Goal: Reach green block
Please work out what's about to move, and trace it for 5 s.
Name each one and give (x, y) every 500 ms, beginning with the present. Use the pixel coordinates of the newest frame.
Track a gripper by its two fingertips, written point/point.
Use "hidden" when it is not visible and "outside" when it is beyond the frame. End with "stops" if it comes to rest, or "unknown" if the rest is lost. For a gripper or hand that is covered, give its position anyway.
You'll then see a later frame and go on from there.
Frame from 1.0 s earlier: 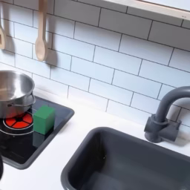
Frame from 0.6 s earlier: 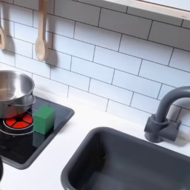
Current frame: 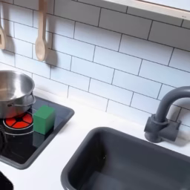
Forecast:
gripper: outside outside/(1, 174) outside/(11, 147) outside/(27, 123) (10, 104)/(37, 110) (18, 98)/(44, 103) (27, 97)/(52, 102) (31, 103)/(54, 108) (34, 111)/(57, 116) (35, 116)/(57, 121) (37, 118)/(59, 123)

